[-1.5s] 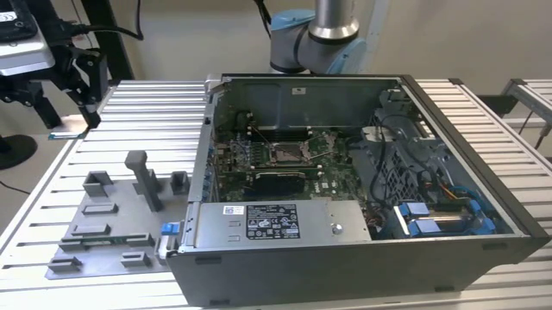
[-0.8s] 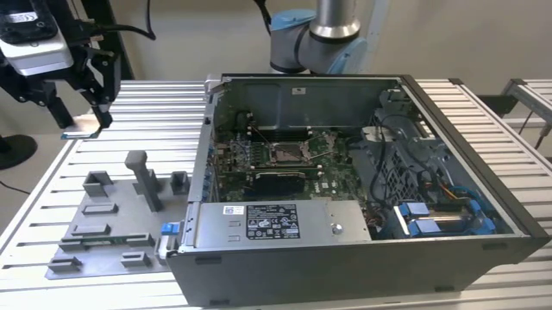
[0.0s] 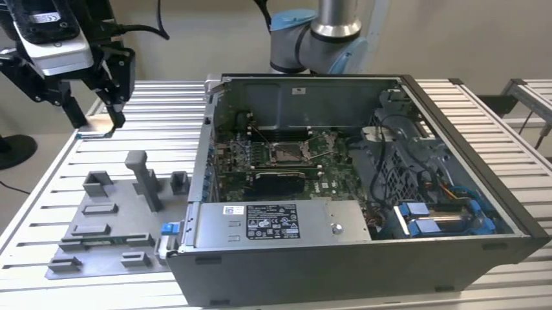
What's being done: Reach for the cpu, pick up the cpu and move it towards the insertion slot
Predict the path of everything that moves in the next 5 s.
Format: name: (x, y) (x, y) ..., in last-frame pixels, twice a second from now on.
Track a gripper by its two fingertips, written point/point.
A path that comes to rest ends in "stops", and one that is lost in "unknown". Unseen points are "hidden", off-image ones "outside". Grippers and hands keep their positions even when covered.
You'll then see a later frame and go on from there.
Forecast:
square silver CPU: (97, 126) (106, 125) (115, 125) (124, 125) (136, 125) (147, 124) (158, 124) (167, 124) (176, 123) (185, 123) (194, 123)
gripper: (101, 125)/(101, 125) (110, 125)/(110, 125) (120, 124)/(120, 124) (129, 124)/(129, 124) (140, 124)/(140, 124) (152, 124)/(152, 124) (162, 123)/(162, 123) (172, 123)/(172, 123) (181, 123)/(181, 123) (190, 122)/(190, 122) (199, 122)/(199, 122)

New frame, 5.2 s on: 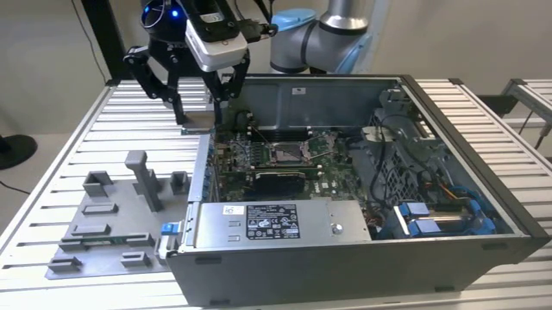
square silver CPU: (198, 122) (207, 122) (215, 121) (222, 121) (229, 120) (235, 120) (243, 119) (249, 119) (257, 118) (265, 117) (273, 116)
gripper: (202, 122)/(202, 122) (210, 121)/(210, 121) (218, 121)/(218, 121) (225, 120)/(225, 120) (231, 120)/(231, 120) (237, 119)/(237, 119) (244, 118)/(244, 118) (251, 118)/(251, 118) (259, 118)/(259, 118) (267, 117)/(267, 117) (274, 117)/(274, 117)

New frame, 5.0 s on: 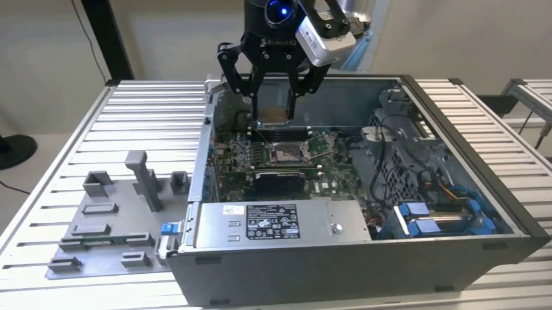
square silver CPU: (273, 116) (280, 116) (287, 115) (293, 115) (293, 114) (293, 113) (293, 112) (292, 108) (291, 105) (291, 101) (290, 98)
gripper: (274, 117)/(274, 117) (280, 116)/(280, 116) (287, 116)/(287, 116) (294, 115)/(294, 115) (294, 115)/(294, 115) (294, 115)/(294, 115) (294, 114)/(294, 114) (293, 111)/(293, 111) (292, 106)/(292, 106) (291, 102)/(291, 102) (290, 98)/(290, 98)

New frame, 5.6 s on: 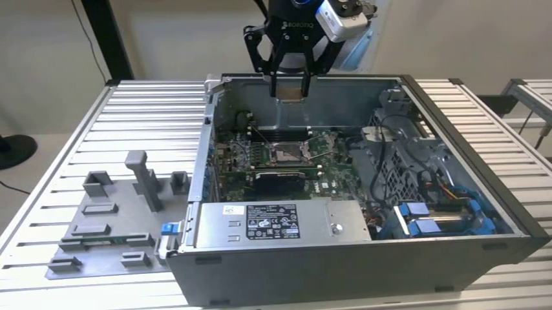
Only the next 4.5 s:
square silver CPU: (289, 94) (288, 90) (287, 87) (286, 84) (287, 83) (288, 83) (289, 82) (291, 81) (294, 80) (297, 79)
gripper: (289, 94)/(289, 94) (288, 91)/(288, 91) (287, 87)/(287, 87) (286, 85)/(286, 85) (286, 85)/(286, 85) (288, 84)/(288, 84) (289, 84)/(289, 84) (291, 81)/(291, 81) (296, 79)/(296, 79) (299, 79)/(299, 79)

